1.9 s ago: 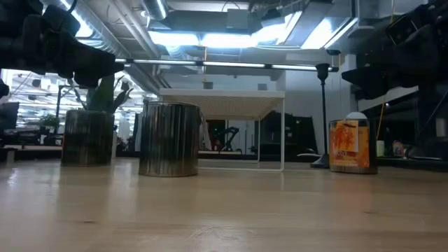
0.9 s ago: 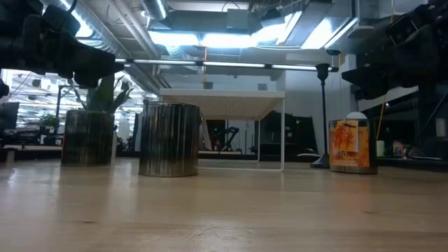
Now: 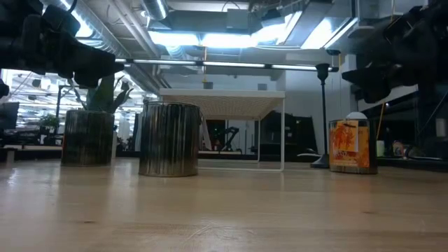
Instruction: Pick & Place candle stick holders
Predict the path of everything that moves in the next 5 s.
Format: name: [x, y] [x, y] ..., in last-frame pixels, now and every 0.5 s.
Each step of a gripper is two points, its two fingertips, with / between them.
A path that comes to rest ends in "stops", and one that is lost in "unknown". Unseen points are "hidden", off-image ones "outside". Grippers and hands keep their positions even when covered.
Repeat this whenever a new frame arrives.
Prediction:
robot's right gripper: [364, 46]/[342, 69] [360, 23]/[339, 48] [329, 48]/[327, 62] [333, 70]/[342, 75] [338, 78]/[348, 77] [338, 77]/[350, 78] [338, 83]/[353, 83] [335, 80]/[351, 81] [331, 90]/[346, 89] [320, 92]/[335, 90] [313, 96]/[327, 97]

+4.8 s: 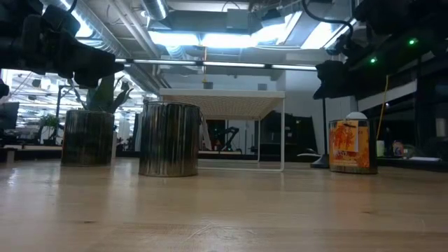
black candlestick holder: [324, 116] [324, 116] [325, 115] [313, 99] [297, 71] [275, 49] [260, 55] [251, 60] [246, 66] [249, 70] [248, 72]
robot's right gripper: [315, 95]/[330, 95] [315, 99]/[322, 99] [316, 100]/[317, 100] [306, 82]/[307, 82] [291, 55]/[291, 55] [269, 31]/[270, 32] [245, 37]/[245, 37] [240, 52]/[240, 53] [243, 61]/[243, 61] [246, 64]/[248, 65] [242, 65]/[242, 65]

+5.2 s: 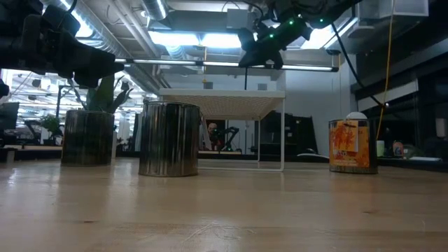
robot's right gripper: [240, 63]/[241, 63] [240, 62]/[242, 63] [239, 62]/[243, 64] [242, 64]/[246, 65] [240, 62]/[244, 63] [239, 62]/[243, 64] [239, 65]/[243, 67] [241, 65]/[248, 69] [238, 60]/[254, 69] [243, 39]/[258, 49] [265, 12]/[271, 34]

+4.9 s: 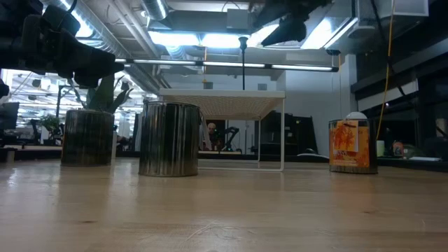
robot's right gripper: [256, 21]/[265, 40] outside/[312, 16] outside/[355, 11] outside outside outside outside outside outside/[402, 49] outside/[406, 65] [418, 30]/[381, 76]

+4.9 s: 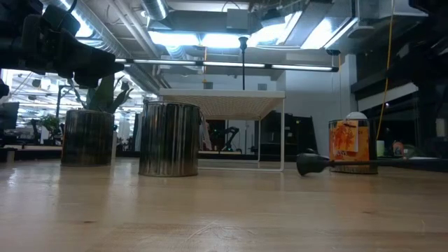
black candlestick holder: [395, 163] [388, 163] [380, 163] [371, 163] [361, 163] [299, 161] [206, 160] [150, 158] [94, 156] [83, 155] [83, 155]
robot's right gripper: [435, 22]/[387, 69] [345, 24]/[343, 75] [322, 59]/[334, 109] [296, 69]/[319, 115] [270, 72]/[303, 122] [263, 71]/[296, 120] [254, 72]/[290, 122] [249, 77]/[282, 124] [242, 73]/[272, 119] [230, 46]/[254, 98] [229, 26]/[255, 86]

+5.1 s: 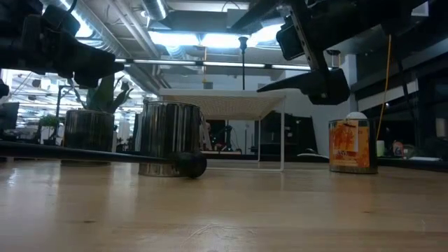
black candlestick holder: [83, 155] [83, 155] [83, 155] [83, 155] [83, 155] [83, 155] [83, 155] [83, 155] [82, 155] [81, 156] [74, 151]
robot's right gripper: [229, 24]/[255, 84] [234, 3]/[260, 76] outside/[171, 59] outside/[154, 62] outside/[148, 57] outside/[156, 71] [108, 51]/[152, 128] [119, 99]/[157, 158] [143, 136]/[152, 149] [142, 151]/[145, 154] [133, 140]/[133, 141]

